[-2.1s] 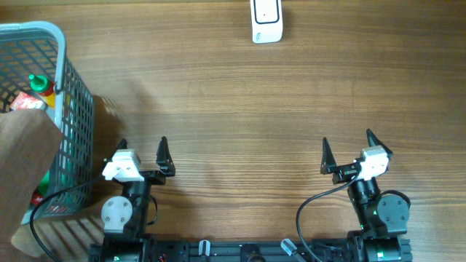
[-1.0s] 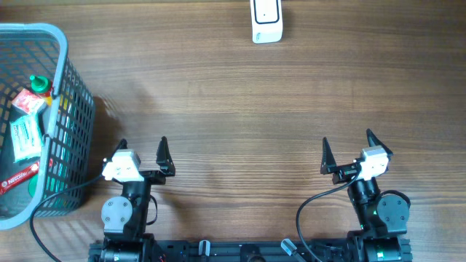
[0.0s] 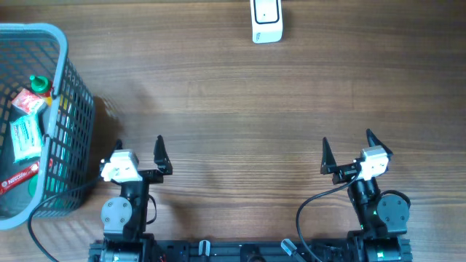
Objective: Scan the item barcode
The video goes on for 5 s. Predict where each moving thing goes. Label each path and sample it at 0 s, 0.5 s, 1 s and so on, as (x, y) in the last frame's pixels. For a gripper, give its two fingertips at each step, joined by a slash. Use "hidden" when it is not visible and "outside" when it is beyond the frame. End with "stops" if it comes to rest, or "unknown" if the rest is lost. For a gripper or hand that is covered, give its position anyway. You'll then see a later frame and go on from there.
small jar with green lid: (42, 186) (42, 186) (42, 186) (42, 186) (42, 186) (42, 186) (42, 186) (42, 186) (42, 186) (42, 186) (63, 162)
robot's left gripper: (120, 140)/(158, 137) (118, 141)/(156, 137) (114, 133)/(153, 130) (99, 105)/(145, 105) (93, 16)/(143, 15) outside/(5, 10) (5, 204)/outside (9, 197)/(5, 155) (45, 206)/(43, 170) (59, 207)/(55, 173) (58, 201)/(56, 181)

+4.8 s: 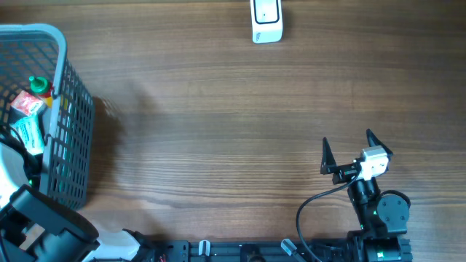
small jar with green lid: (42, 186) (93, 126) (145, 66) (198, 33) (247, 93) (242, 102) (241, 110) (240, 106) stops
robot's left gripper: (58, 198)/(55, 180) (21, 181)/(18, 159) outside (191, 45)/(212, 36) (238, 95)/(258, 97) (232, 101)/(252, 106) (230, 105)/(261, 117) (74, 9)/outside outside (10, 98)/(28, 62) (26, 103)/(44, 69)

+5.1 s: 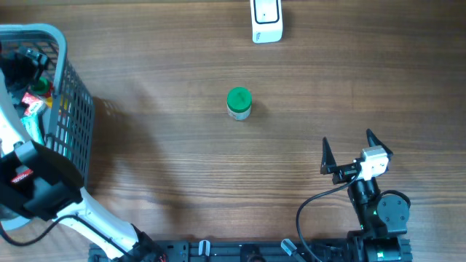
red sauce bottle with yellow label and green cap: (49, 95) (49, 95) (49, 95) (20, 65) (38, 38) (161, 52) (213, 93) (214, 98) (216, 103) (218, 90) (228, 57)
robot's left gripper: (30, 104)/(48, 70) (43, 101)/(55, 80) (44, 99)/(51, 84) (4, 79)/(11, 60) (22, 51)/(33, 30) (146, 64)/(159, 49) (201, 92)/(217, 82) (205, 102)/(219, 93) (209, 99)/(223, 89) (195, 87)/(208, 76) (210, 49)/(226, 38)

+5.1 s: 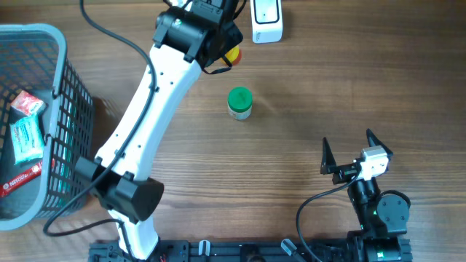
red sauce bottle with yellow label and green cap: (229, 52) (267, 86) (303, 143) (305, 146) stops
robot's left gripper: (211, 45)/(228, 33) (256, 64)/(276, 59) (262, 76)/(282, 73) (262, 78)/(291, 76) (264, 86)/(301, 88) (154, 19)/(202, 4) outside/(11, 46) outside outside/(34, 112) (17, 140)/(51, 121) (34, 147)/(34, 146)

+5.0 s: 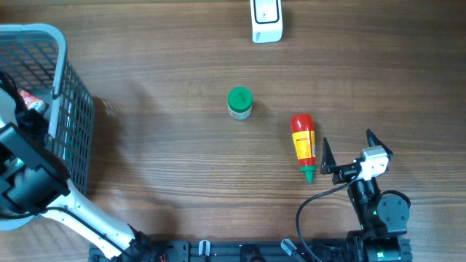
small jar with green lid: (240, 103) (240, 103) (240, 103) (240, 103) (240, 103) (241, 103) (249, 103) stops
teal wipes packet: (27, 138) (22, 109) (49, 28) (181, 50) (214, 92) (216, 99) stops
robot's left gripper: (34, 147)/(34, 147) (2, 113)/(3, 112) (63, 28)/(64, 27) (194, 61)/(194, 61) (220, 95)/(222, 95) (211, 99)/(224, 98) (198, 103)/(230, 100) (131, 79)/(167, 53) (5, 115)/(14, 62) (0, 172)/outside (20, 178)/(10, 154)

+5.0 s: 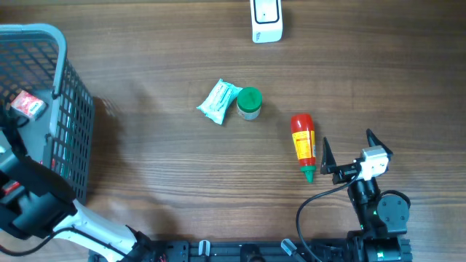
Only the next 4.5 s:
red Nescafe stick sachet: (24, 178) (24, 178) (26, 183) (20, 186) (1, 111) (120, 80) (237, 93) (265, 109) (271, 123) (272, 126)
robot's left gripper: (20, 178)/(10, 154) (38, 182)/(32, 159) (32, 189)/(30, 183) (16, 179)/(16, 179) outside (113, 69)/(114, 68) (249, 93)/(249, 93) (270, 115)/(270, 115) (271, 112)/(278, 114) (170, 37)/(199, 33)

